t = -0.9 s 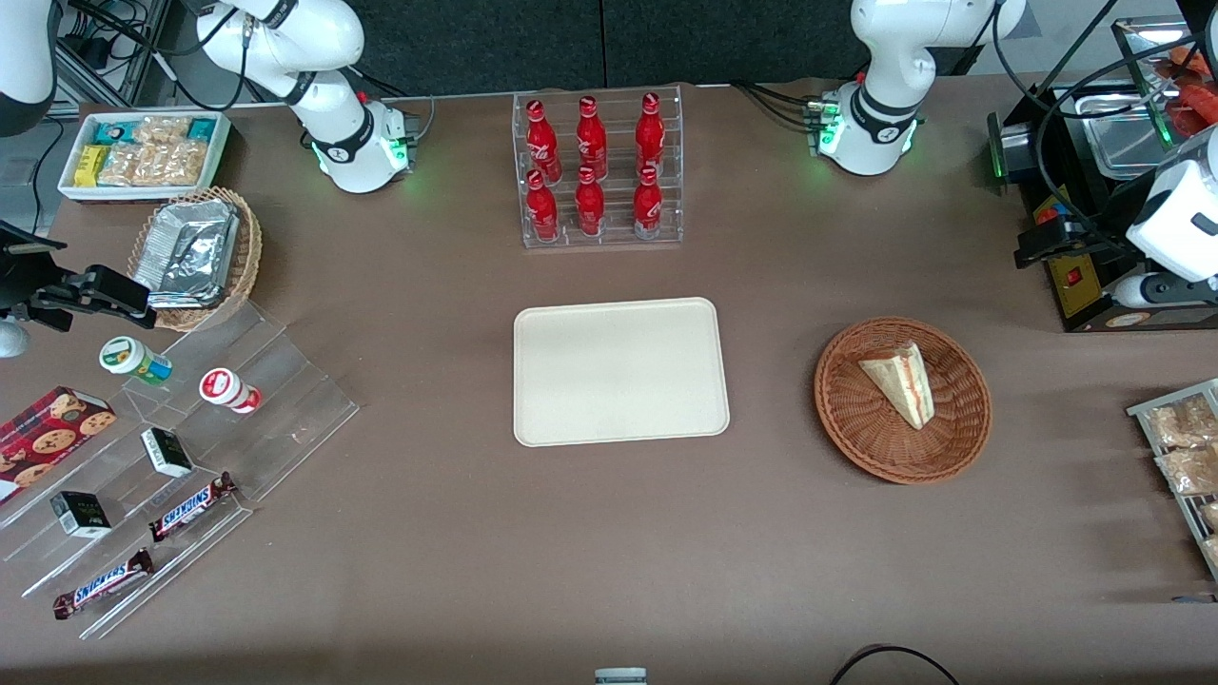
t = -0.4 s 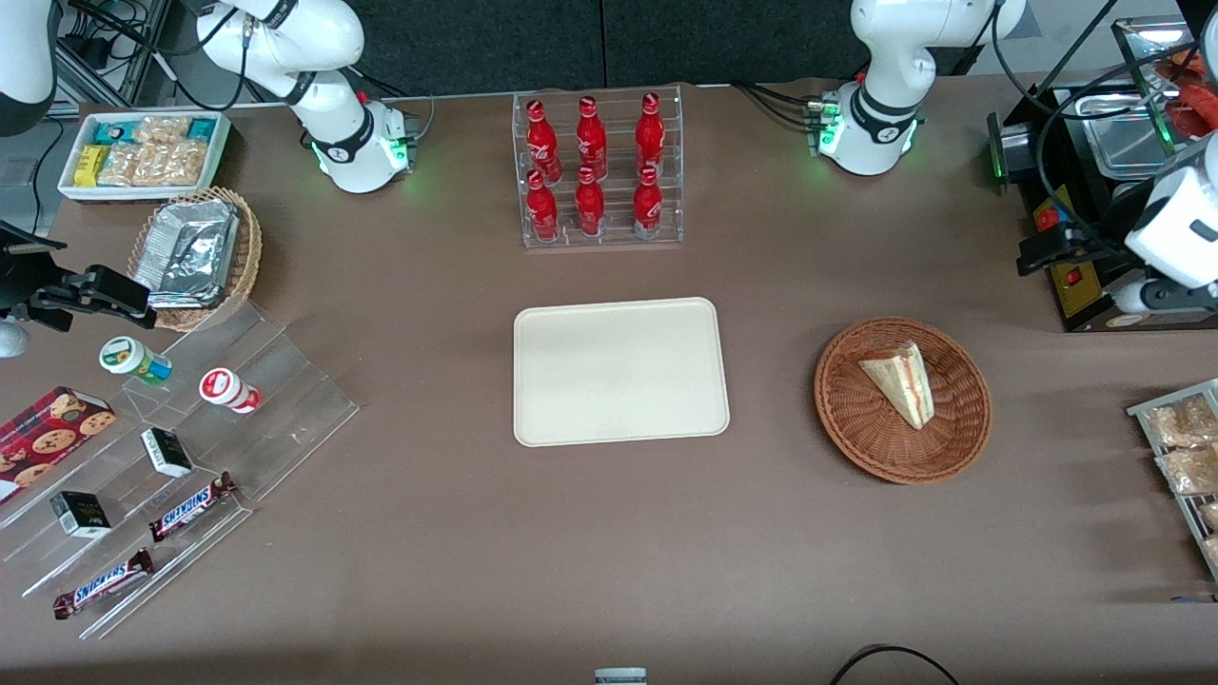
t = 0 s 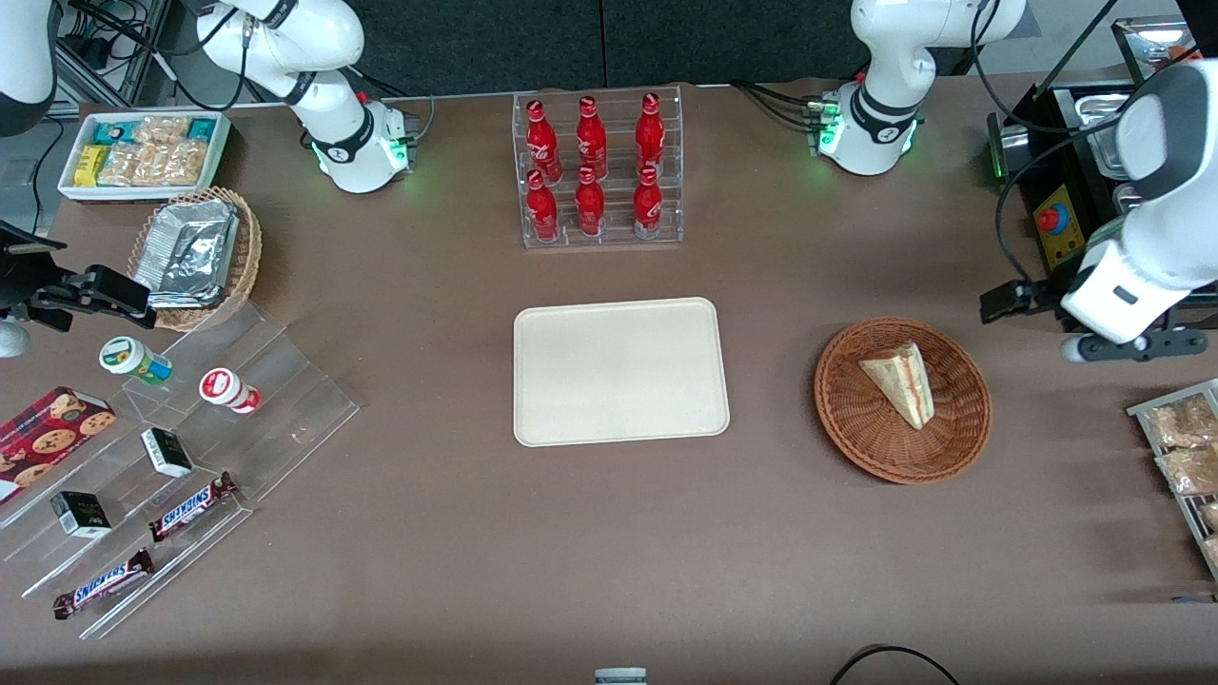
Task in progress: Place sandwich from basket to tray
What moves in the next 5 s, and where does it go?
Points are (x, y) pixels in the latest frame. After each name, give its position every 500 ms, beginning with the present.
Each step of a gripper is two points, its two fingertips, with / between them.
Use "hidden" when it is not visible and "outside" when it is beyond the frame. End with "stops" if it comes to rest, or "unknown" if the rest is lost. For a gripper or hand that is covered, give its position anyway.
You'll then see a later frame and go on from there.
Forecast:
triangular sandwich: (902, 382) (902, 382) (902, 382) (902, 382) (902, 382) (902, 383) (886, 391) (798, 398) (706, 397) (631, 388) (621, 381)
gripper: (986, 318)/(1053, 312) (932, 365)/(986, 347) (907, 374)/(951, 348) (892, 380)/(931, 353) (890, 376)/(914, 358) (897, 370)/(904, 365) (894, 374)/(901, 370) (803, 372)/(811, 369) (698, 375)/(707, 374) (630, 364)/(639, 363) (617, 362)/(625, 361)

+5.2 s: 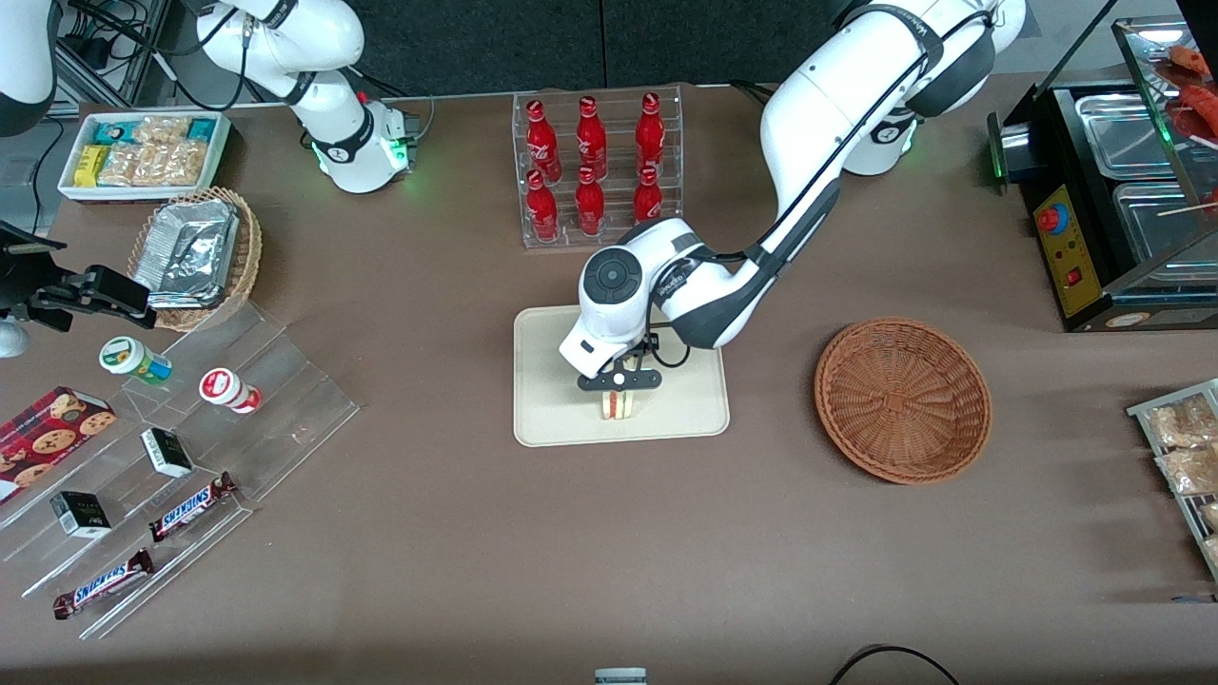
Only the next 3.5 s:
gripper: (616, 360)/(624, 360) (601, 362)/(639, 359) (592, 376)/(644, 371) (646, 389)/(703, 392) (788, 401)/(850, 410) (874, 393)/(943, 398) (934, 357)/(1007, 357) (953, 322)/(1026, 321)

